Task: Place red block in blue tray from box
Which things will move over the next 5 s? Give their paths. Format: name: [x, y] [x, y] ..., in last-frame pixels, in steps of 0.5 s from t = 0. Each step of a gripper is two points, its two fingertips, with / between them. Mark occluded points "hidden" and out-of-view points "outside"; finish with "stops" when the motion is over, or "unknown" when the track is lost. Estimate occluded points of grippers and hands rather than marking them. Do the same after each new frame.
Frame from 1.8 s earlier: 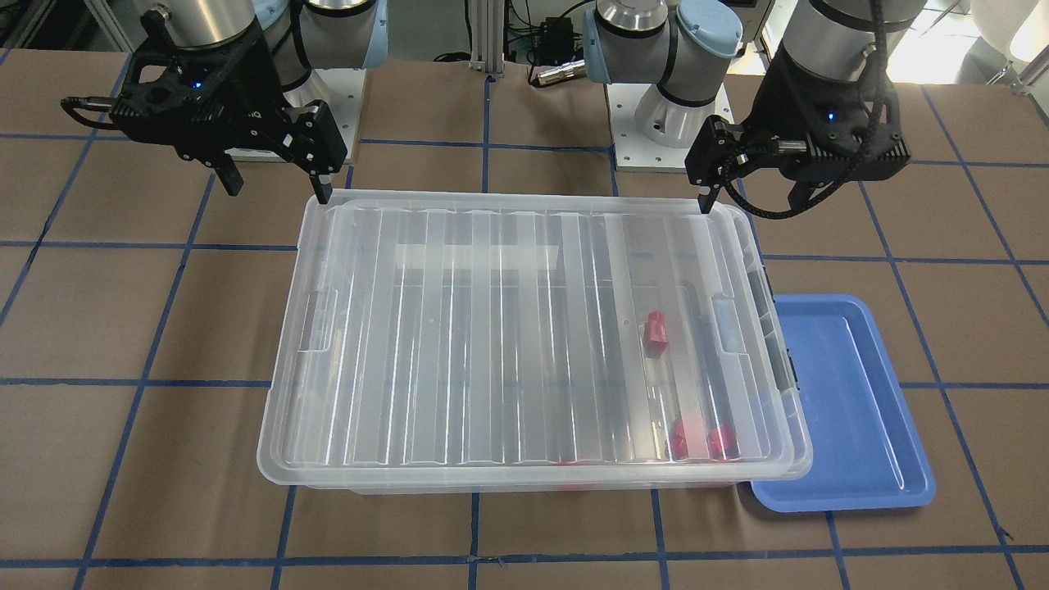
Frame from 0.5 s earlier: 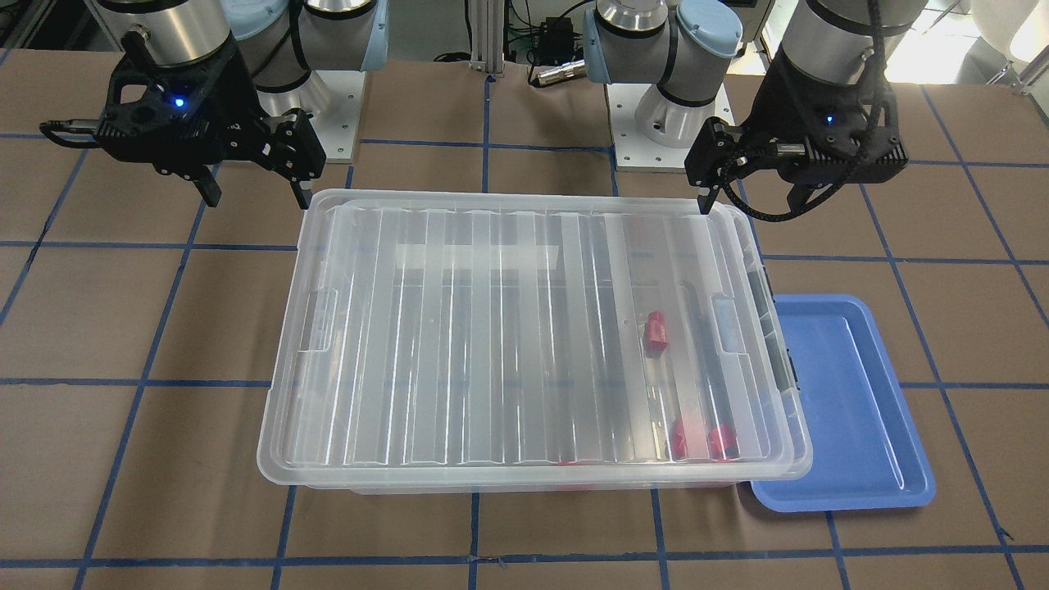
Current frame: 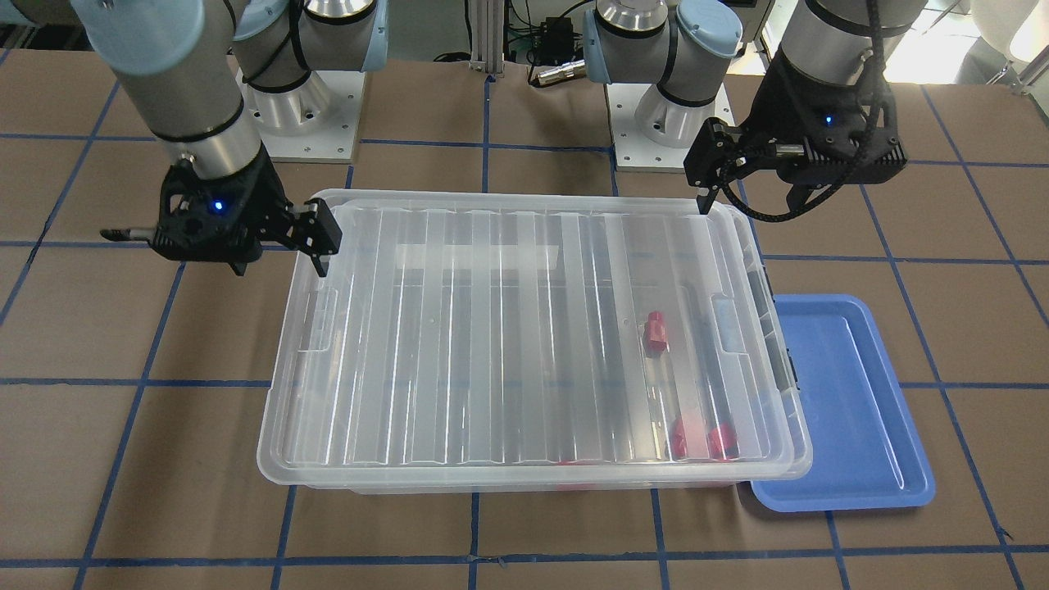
clear plastic box lid: [529, 334] [529, 334] [507, 335] [443, 335] [396, 336] [372, 336] [348, 336] stops
robot's left gripper: [785, 212]/[704, 215] [785, 213]/[704, 215] [785, 211]/[704, 214] [786, 210]/[705, 213] [786, 209]/[705, 212] [787, 209]/[705, 211] [787, 208]/[705, 211] [780, 213]/[699, 215] [749, 272]/[676, 271] [717, 304]/[653, 303] [697, 316]/[637, 315]
robot's right gripper: [301, 315]/[222, 314] [291, 337]/[213, 334] [261, 342]/[179, 337] [184, 347]/[97, 337] [116, 349]/[28, 332] [78, 348]/outside [65, 339]/outside [81, 239]/outside [214, 193]/[117, 185] [247, 202]/[148, 195] [247, 203]/[147, 195]

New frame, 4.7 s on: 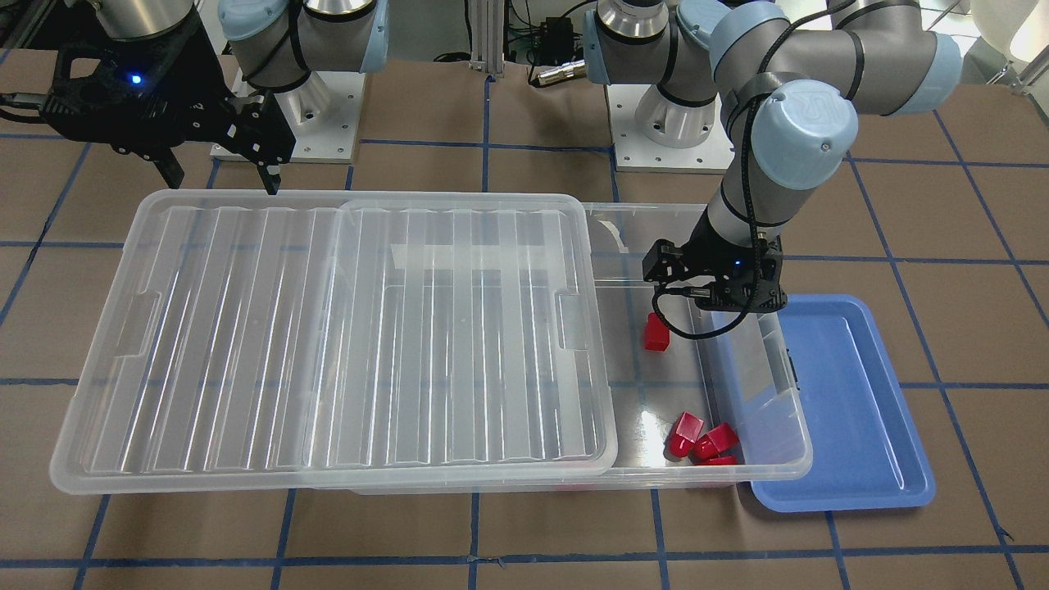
red block: [656, 331] [656, 331] [656, 331] [656, 331] [658, 338] [660, 344] [702, 339] [785, 323] [839, 319] [832, 345] [826, 371]
robot's left gripper: [711, 305]/[647, 304] [691, 319]/[632, 318] [681, 330]/[622, 328] [679, 338]/[623, 336] [671, 345]/[619, 344] [659, 358]/[638, 357] [681, 354]/[658, 353] [744, 313]/[718, 313] [861, 316]/[837, 314] [852, 360]/[831, 359] [838, 384]/[817, 383]
robot's right gripper: [247, 203]/[148, 195] [246, 203]/[147, 195] [246, 203]/[146, 195] [245, 203]/[146, 195] [245, 203]/[146, 195] [246, 202]/[147, 194] [247, 202]/[149, 194] [247, 203]/[148, 195] [218, 210]/[120, 199] [58, 223]/outside outside

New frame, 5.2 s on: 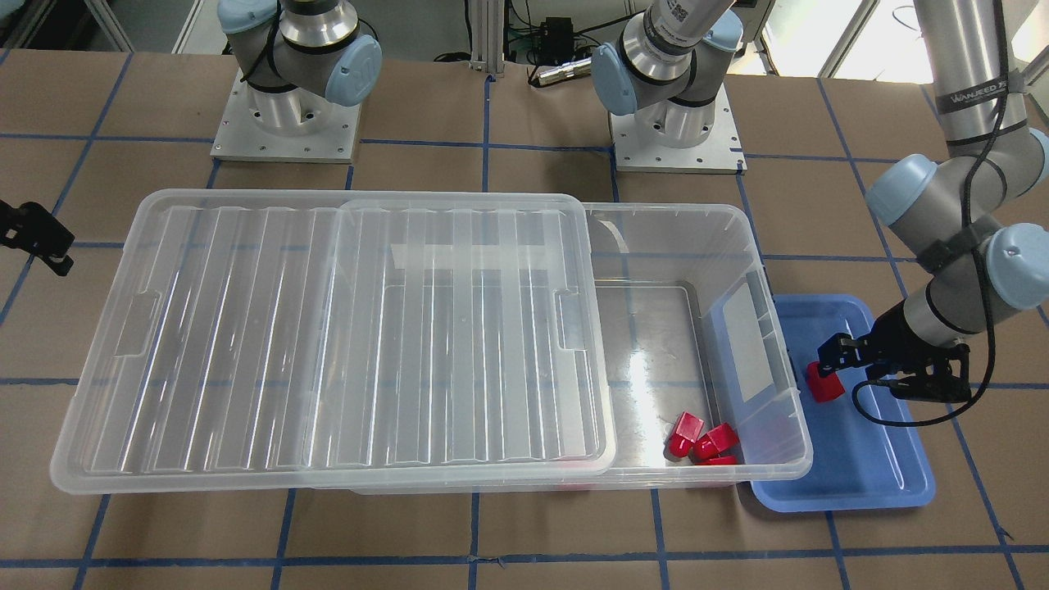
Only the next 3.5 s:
clear plastic box lid: [347, 336] [368, 336] [403, 336] [462, 335] [509, 335] [542, 337] stops
robot's left gripper: [854, 386]/[816, 384] [892, 332]/[827, 327] [817, 259]/[737, 252] [760, 235]/[678, 227] stops
robot's right gripper: [6, 292]/outside [54, 325]/outside [126, 336]/[47, 331] [209, 337]/[130, 337] [268, 331]/[189, 335] [262, 315]/[175, 319] [280, 226]/[185, 224] [317, 216]/[227, 213]

